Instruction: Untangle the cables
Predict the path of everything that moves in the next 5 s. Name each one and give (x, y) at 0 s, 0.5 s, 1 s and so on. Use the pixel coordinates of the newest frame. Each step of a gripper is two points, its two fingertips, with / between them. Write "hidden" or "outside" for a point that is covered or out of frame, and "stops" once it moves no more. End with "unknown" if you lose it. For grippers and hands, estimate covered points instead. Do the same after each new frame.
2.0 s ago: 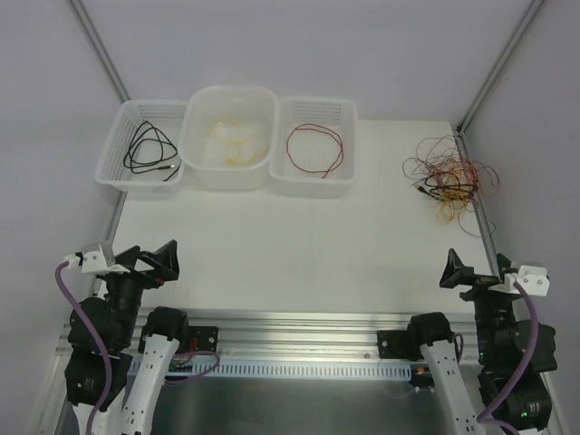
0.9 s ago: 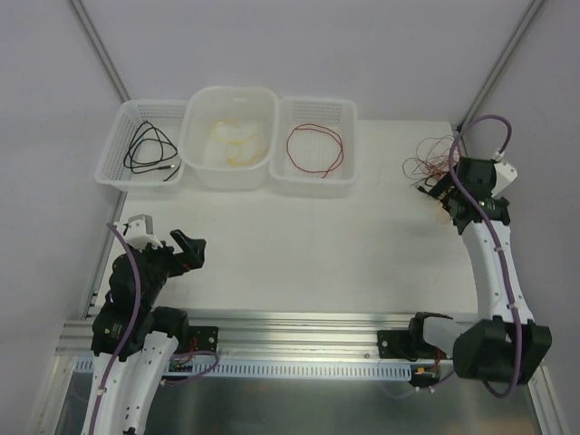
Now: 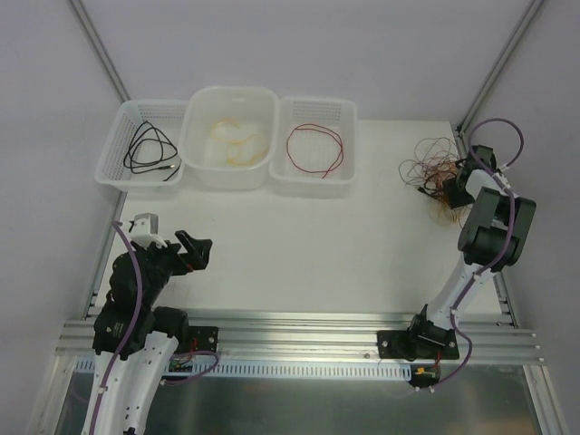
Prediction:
thick black USB cable: (446, 188) (414, 224) (346, 273) (318, 270) (322, 270) (322, 270) (328, 265) (344, 247) (341, 238) (306, 251) (296, 252)
thin yellow wire: (449, 194) (424, 225) (354, 267) (319, 261) (321, 266) (321, 266) (318, 262) (293, 248) (256, 240) (256, 248) (256, 248)
short thin red wire: (442, 176) (404, 208) (329, 262) (302, 268) (309, 269) (309, 269) (302, 266) (274, 255) (242, 248) stops
long tangled red wire: (440, 172) (401, 205) (324, 263) (299, 270) (307, 270) (307, 270) (299, 267) (271, 257) (240, 253) stops
thin black wire: (438, 173) (399, 205) (322, 265) (297, 274) (302, 276) (301, 276) (295, 273) (271, 260) (244, 251) (253, 257) (253, 257)
robot's left gripper: (180, 243)/(210, 239) (188, 243)/(217, 240) (212, 250)/(237, 248) (238, 253)/(260, 251) (271, 268)/(298, 269) (281, 272)/(304, 272) (294, 269)/(295, 269) (243, 249)/(244, 248) (221, 254)/(221, 254) (231, 254)/(232, 254) (232, 253)/(233, 253)
robot's right gripper: (447, 193)/(450, 204) (422, 214)/(431, 223) (356, 258)/(367, 259) (313, 235)/(343, 233) (344, 247)/(367, 245) (343, 253)/(357, 251) (336, 249)/(343, 248) (397, 214)/(398, 214) (426, 226)/(431, 227) (355, 250)/(379, 247) (311, 251)/(331, 254)

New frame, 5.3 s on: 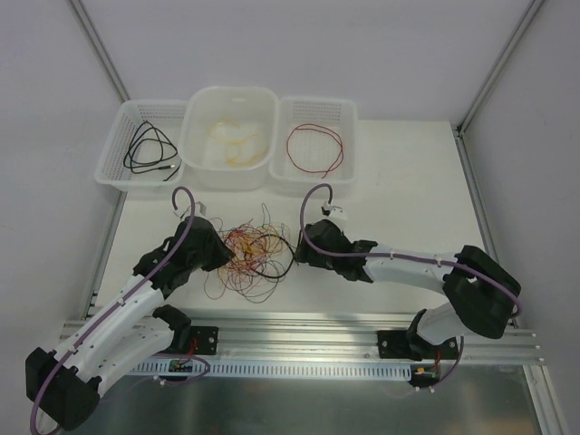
thick black USB cable: (290, 253) (288, 253) (329, 247) (377, 240) (390, 234) (366, 233) (347, 225) (343, 213) (341, 210) (271, 166) (150, 120)
thin black wire: (253, 257) (253, 257) (246, 254) (239, 251) (254, 247) (265, 247) stops
robot's left gripper: (232, 253)/(233, 253) (232, 256)/(232, 255) (229, 256)/(230, 256) (218, 260)/(219, 259) (215, 252)/(216, 251) (227, 248)/(256, 245) (264, 230)/(290, 235) (326, 238)/(349, 259) (349, 242)/(350, 242) (307, 189)/(309, 189) (190, 107)/(192, 107)
robot's right gripper: (296, 252)/(311, 255) (285, 254)/(300, 256) (294, 255)/(295, 255) (373, 227)/(374, 227) (428, 231)/(428, 231) (367, 235)/(368, 235) (354, 216)/(355, 216) (346, 214)/(346, 214) (344, 213)/(351, 211) (374, 223)/(404, 213) (362, 249)/(392, 240)

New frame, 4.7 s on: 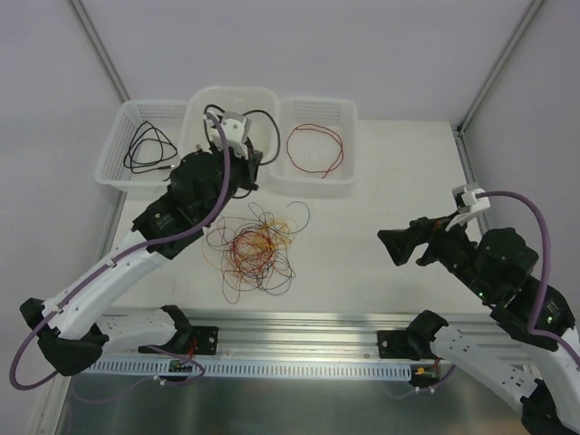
thick black USB cable: (241, 147) (118, 113) (116, 123) (146, 146) (151, 151) stops
thin yellow wire: (257, 245) (257, 245) (257, 245) (257, 245) (257, 245) (257, 245) (259, 245) (334, 261) (328, 248) (306, 228) (311, 226)
short thin red wire: (254, 251) (254, 251) (254, 251) (254, 251) (254, 251) (254, 251) (255, 251) (336, 257) (332, 243) (307, 235) (316, 234)
long tangled red wire: (250, 255) (250, 255) (250, 255) (250, 255) (250, 255) (250, 255) (251, 257) (331, 261) (330, 247) (305, 235) (318, 233)
thin black wire: (262, 247) (262, 247) (262, 247) (262, 247) (262, 247) (262, 247) (266, 247) (339, 238) (338, 200) (343, 198) (352, 223)
robot's left gripper: (261, 152)/(263, 153) (157, 82)/(158, 81) (150, 103)/(151, 102) (162, 129)/(176, 124) (162, 130)/(189, 114) (227, 241)/(252, 233) (231, 258)/(253, 250) (228, 250)/(250, 241) (249, 255)/(272, 251) (248, 249)/(271, 245) (243, 257)/(268, 250)
robot's right gripper: (380, 230)/(411, 221) (359, 253)/(388, 243) (349, 257)/(377, 245) (344, 257)/(372, 245) (329, 263)/(356, 253) (288, 268)/(310, 259) (288, 273)/(288, 273) (361, 213)/(361, 213) (358, 176)/(358, 176) (407, 147)/(407, 147) (403, 243)/(404, 243)

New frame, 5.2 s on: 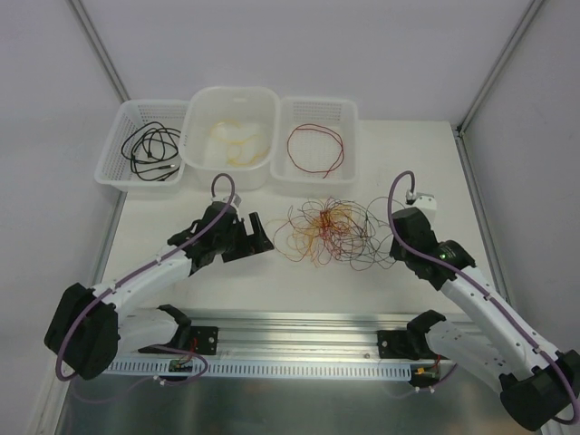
thin yellow wire: (317, 227) (315, 228) (304, 228) (269, 227) (257, 231) (255, 232) (266, 235) (288, 240) (299, 241) (306, 240) (308, 239)
short thin red wire: (324, 234) (324, 234) (319, 235) (294, 242) (282, 246) (282, 246) (302, 243) (334, 238) (340, 237) stops
long tangled red wire: (328, 233) (328, 233) (323, 234) (291, 242) (276, 247) (276, 247) (300, 244) (338, 241) (345, 240) stops
thin black wire: (355, 233) (358, 234) (362, 237) (348, 248) (324, 254) (324, 255) (346, 253) (381, 250) (387, 250) stops
robot's left gripper: (248, 253)/(273, 245) (260, 239)/(270, 236) (229, 208)/(230, 208) (173, 182)/(174, 182) (197, 194)/(198, 194) (187, 200)/(188, 200) (139, 208)/(140, 207) (167, 213)/(176, 212) (233, 236)/(264, 230) (311, 255)/(323, 252) (323, 257)/(332, 255)
robot's right gripper: (400, 244)/(401, 245) (393, 249)/(395, 249) (419, 250)/(421, 250) (400, 231)/(423, 238) (306, 238)/(328, 230) (280, 249)/(295, 243) (391, 220)/(391, 220) (395, 227)/(396, 227) (370, 236)/(391, 237) (364, 233)/(391, 232) (364, 238)/(391, 237)

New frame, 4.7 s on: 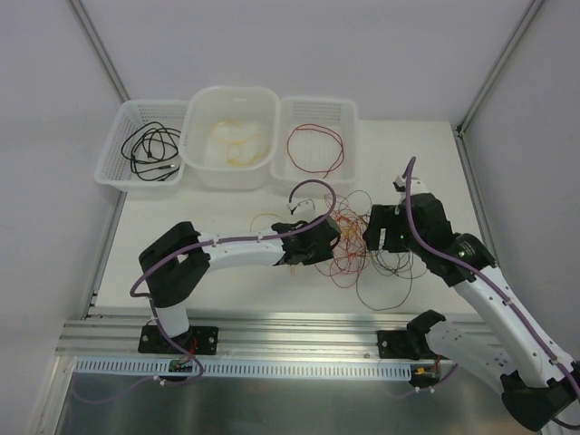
thin yellow wire: (308, 239) (308, 239) (307, 240) (301, 245) (297, 260) (304, 269) (308, 272) stops
short thin red wire: (340, 237) (340, 237) (331, 233) (287, 211) (233, 164) (262, 187) (287, 164) (309, 113) (332, 112) (323, 133) (315, 148)
long tangled red wire: (346, 240) (346, 240) (347, 241) (351, 244) (358, 249) stops
robot's left gripper: (319, 256)/(330, 253) (322, 259)/(331, 257) (322, 255)/(323, 255) (310, 223)/(311, 223) (174, 175)/(175, 175) (236, 193)/(237, 193) (251, 140)/(252, 140) (282, 88)/(283, 89) (308, 85)/(309, 85) (311, 106)/(311, 106) (298, 145)/(305, 148)
robot's right gripper: (365, 235)/(392, 234) (363, 240)/(389, 238) (344, 248)/(367, 245) (346, 253)/(354, 253) (391, 251)/(398, 253) (368, 232)/(395, 232) (379, 242)/(411, 240) (393, 253)/(425, 248) (390, 257)/(422, 252) (387, 258)/(419, 253) (382, 260)/(413, 255)

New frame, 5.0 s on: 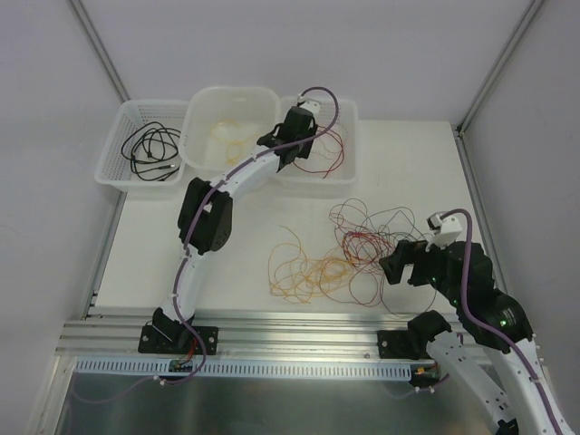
thin yellow wire: (308, 272) (308, 272) (308, 272) (308, 272) (297, 269) (237, 263) (219, 267) (217, 271) (215, 272) (219, 269) (238, 198)
robot's left gripper: (297, 145)/(306, 148) (292, 117)/(324, 123) (312, 225)/(339, 239) (321, 245)/(341, 253) (318, 254)/(318, 255) (206, 207)/(207, 207) (221, 225)/(224, 225) (216, 263)/(247, 256) (223, 264)/(250, 259) (240, 256)/(241, 256) (246, 193)/(247, 193)
robot's right gripper: (381, 260)/(413, 255) (380, 259)/(411, 254) (371, 264)/(395, 260) (361, 257)/(376, 256) (372, 254)/(377, 255) (413, 245)/(416, 247) (380, 229)/(403, 235) (362, 239)/(390, 240) (358, 244)/(386, 244) stops

